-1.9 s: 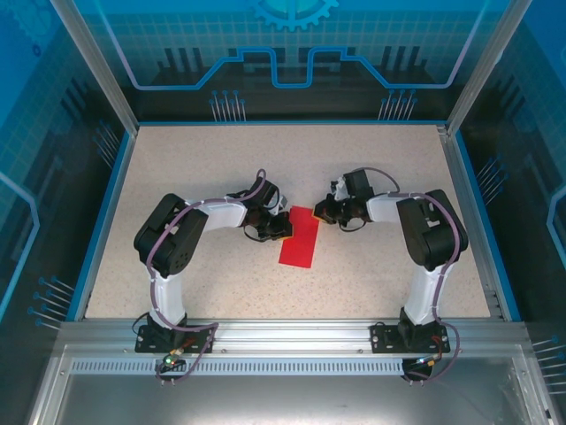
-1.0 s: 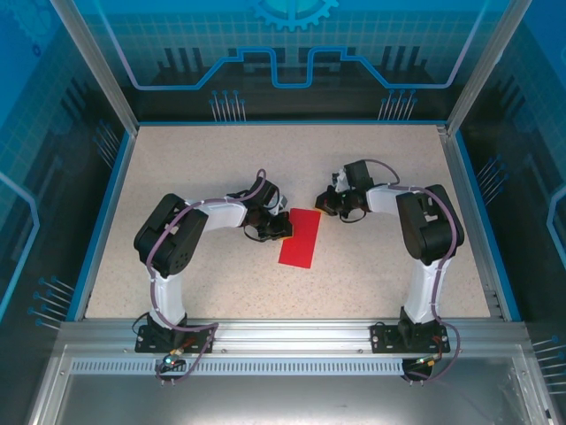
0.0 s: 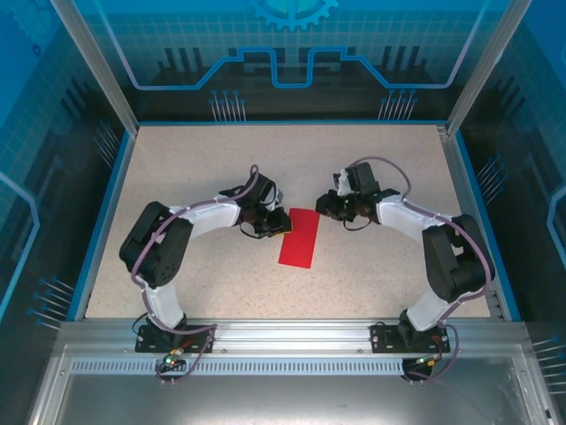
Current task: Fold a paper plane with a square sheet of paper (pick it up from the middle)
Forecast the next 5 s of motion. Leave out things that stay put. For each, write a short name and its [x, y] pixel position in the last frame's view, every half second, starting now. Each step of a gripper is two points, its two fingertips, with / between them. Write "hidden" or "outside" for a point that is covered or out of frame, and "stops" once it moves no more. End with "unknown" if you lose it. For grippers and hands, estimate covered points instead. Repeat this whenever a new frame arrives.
robot's left gripper: [287, 232]/[290, 231] [270, 228]/[275, 226] [259, 227]/[264, 225] [258, 232]/[263, 229] [261, 234]/[266, 231] [261, 233]/[267, 230] [267, 239]/[276, 236] [274, 244]/[284, 240] [279, 248]/[289, 244] [281, 256]/[291, 251] [284, 257]/[293, 252]
robot's right gripper: [316, 209]/[319, 211] [299, 238]/[303, 239] [292, 254]/[295, 255] [296, 259]/[298, 259] [288, 244]/[295, 243] [289, 233]/[299, 233] [323, 256]/[334, 258] [311, 255]/[318, 256] stops

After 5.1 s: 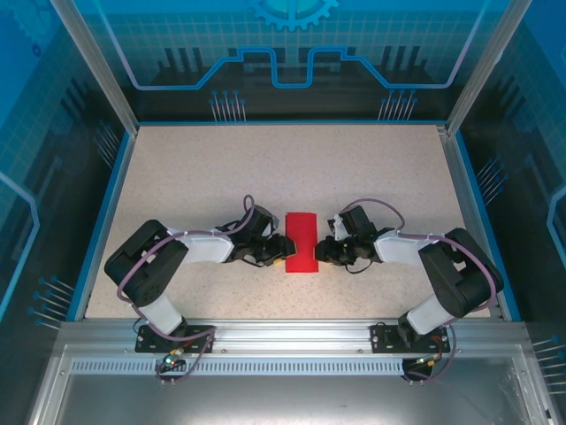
red paper sheet: [302, 243] [302, 243] [302, 242] [299, 235] [290, 230] [285, 231] [286, 237] stops
robot's left gripper: [285, 258]/[294, 253] [288, 259]/[297, 255] [293, 255]/[298, 252] [296, 244]/[296, 244] [288, 212]/[288, 212] [284, 244]/[284, 244] [278, 242]/[287, 241] [283, 238]/[285, 238] [283, 238]/[285, 238] [283, 239]/[285, 238] [266, 227]/[283, 224]
robot's right gripper: [315, 256]/[319, 258] [313, 257]/[318, 259] [317, 255]/[322, 257] [321, 250]/[327, 252] [335, 241]/[344, 243] [329, 245]/[339, 246] [311, 254]/[321, 252] [277, 272]/[292, 260] [269, 266]/[281, 256] [277, 261]/[279, 259] [286, 258]/[286, 258]

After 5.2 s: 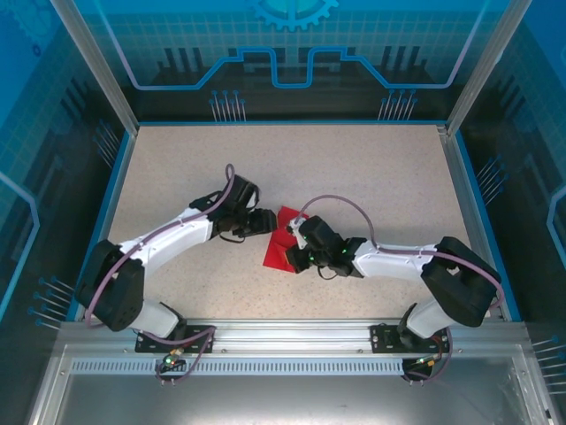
robot's left gripper: [258, 229]/[273, 226] [251, 247]/[260, 245] [256, 251]/[264, 249] [261, 253]/[269, 251] [262, 253]/[269, 251] [262, 253]/[270, 251] [268, 248]/[276, 246] [281, 241]/[287, 239] [287, 243]/[291, 241] [287, 247]/[290, 246] [285, 248]/[288, 247]
robot's right gripper: [288, 254]/[289, 253] [292, 247]/[292, 247] [295, 246]/[295, 245] [295, 245]/[296, 245] [298, 247]/[299, 247] stops

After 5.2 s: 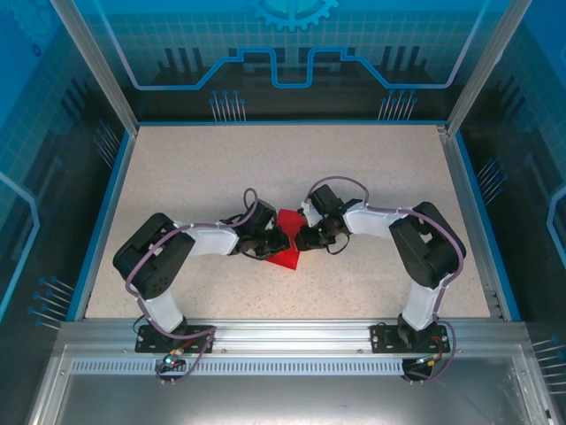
robot's right gripper: [298, 247]/[303, 247] [295, 252]/[296, 252] [289, 257]/[289, 257] [293, 263]/[293, 263] [294, 263]/[294, 263] [293, 266]/[294, 266] [294, 268]/[295, 268] [297, 271]/[298, 271] [291, 260]/[292, 260] [293, 264]/[293, 264] [293, 264]/[293, 264]

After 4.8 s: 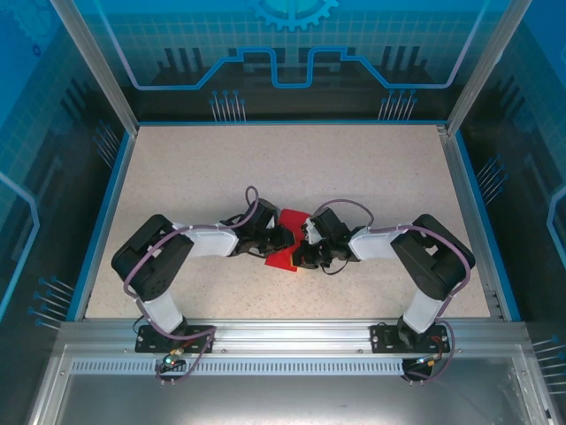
robot's left gripper: [289, 245]/[293, 243] [288, 245]/[292, 243] [280, 236]/[284, 234] [279, 235]/[283, 233] [271, 228]/[275, 225] [283, 233]/[287, 231] [284, 244]/[287, 243] stops

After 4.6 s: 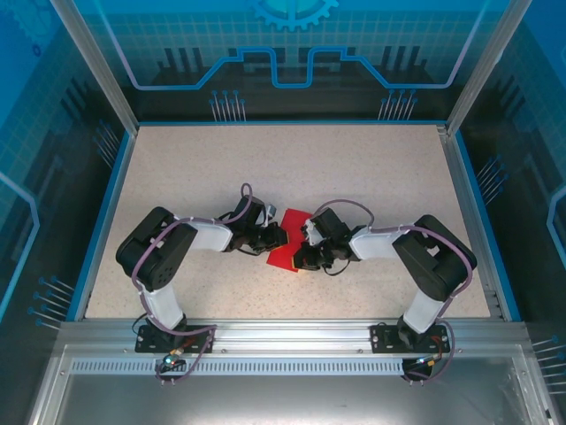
robot's left gripper: [285, 243]/[287, 242] [285, 243]/[288, 242] [285, 243]/[288, 242] [285, 243]/[288, 242] [285, 243]/[288, 242] [286, 243]/[288, 242] [286, 243]/[289, 242] [286, 243]/[289, 242] [286, 242]/[290, 240] [278, 239]/[284, 237] [273, 235]/[280, 232]
robot's right gripper: [294, 266]/[294, 266] [297, 270]/[297, 270] [301, 272]/[302, 272] [288, 254]/[288, 254] [293, 265]/[294, 265] [307, 265]/[311, 266] [302, 251]/[308, 253] [300, 248]/[305, 250] [299, 246]/[301, 248] [298, 248]/[298, 248] [292, 237]/[292, 237]

